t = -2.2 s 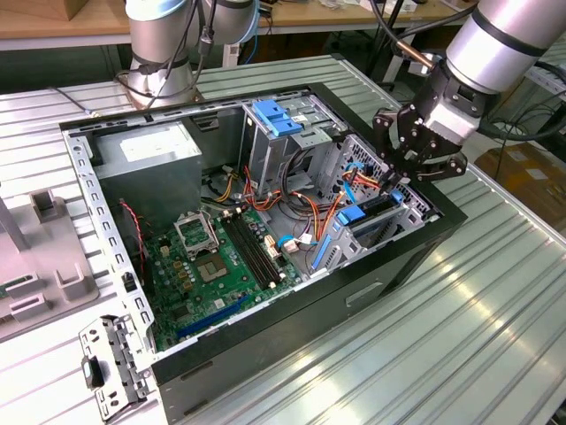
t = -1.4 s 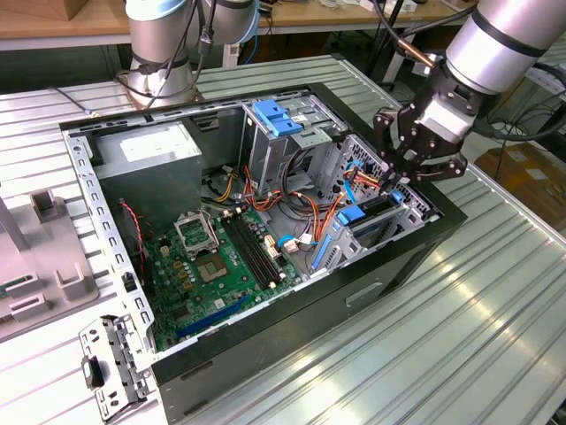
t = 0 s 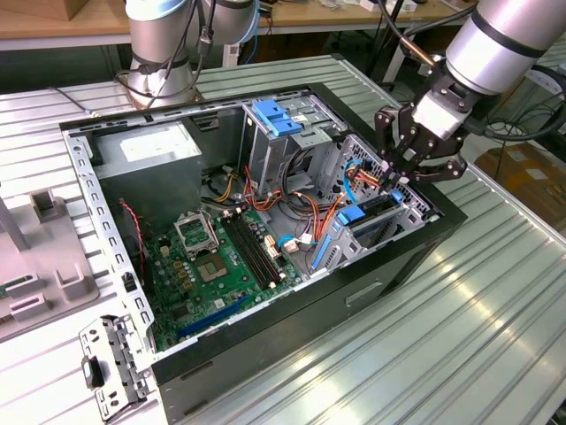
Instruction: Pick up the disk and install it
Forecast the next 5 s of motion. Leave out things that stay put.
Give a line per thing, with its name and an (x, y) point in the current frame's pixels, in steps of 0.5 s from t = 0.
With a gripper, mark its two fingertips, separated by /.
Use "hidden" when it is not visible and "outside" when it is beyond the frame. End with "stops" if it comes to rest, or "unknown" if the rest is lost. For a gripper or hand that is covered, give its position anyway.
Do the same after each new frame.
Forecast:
gripper: (385, 181)/(390, 185) (386, 181)/(390, 184) (386, 181)/(390, 184) (386, 181)/(390, 184) (387, 181)/(390, 184) (387, 181)/(390, 184) (387, 181)/(391, 184) (388, 181)/(391, 184) (384, 182)/(388, 186) (379, 184)/(382, 188) (373, 186)/(376, 190)

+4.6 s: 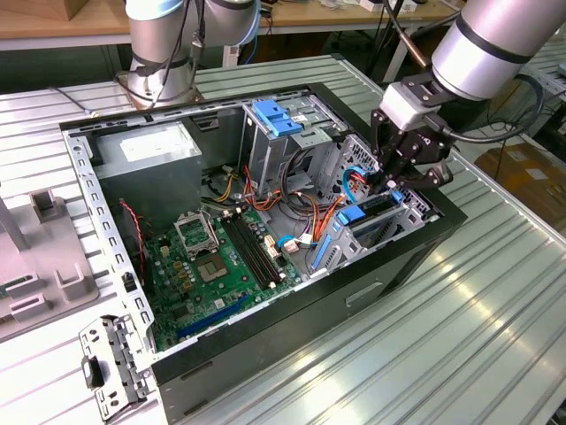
gripper: (377, 185)/(380, 189) (373, 187)/(376, 191) (373, 186)/(376, 191) (373, 186)/(377, 190) (375, 186)/(378, 190) (379, 184)/(382, 188) (382, 183)/(385, 187) (384, 182)/(388, 186) (386, 183)/(389, 187) (388, 185)/(391, 189) (388, 188)/(391, 192)

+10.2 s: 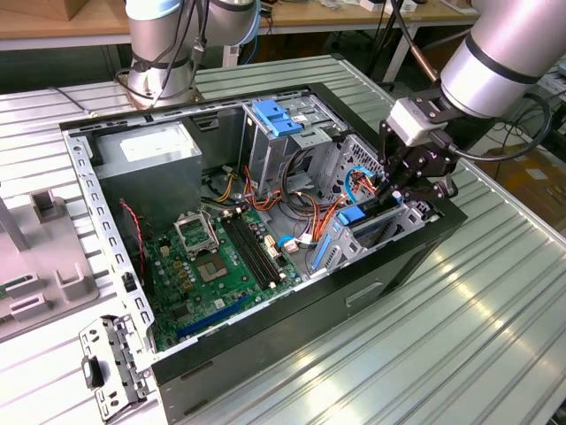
gripper: (385, 196)/(388, 200) (384, 196)/(387, 200) (382, 194)/(389, 202) (384, 191)/(390, 200) (384, 186)/(391, 195) (384, 185)/(384, 185) (383, 186)/(383, 187) (384, 190)/(384, 190) (383, 191)/(383, 192) (384, 190)/(384, 190) (390, 184)/(390, 184)

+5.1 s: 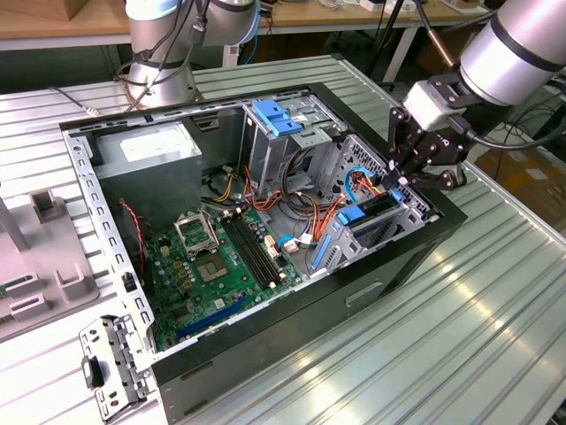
gripper: (391, 183)/(391, 183) (397, 177)/(397, 177) (398, 176)/(398, 176) (398, 176)/(398, 176) (398, 176)/(398, 176) (393, 169)/(403, 183) (392, 166)/(405, 185) (393, 164)/(406, 183) (391, 164)/(404, 182) (383, 164)/(396, 183) (378, 165)/(392, 184)

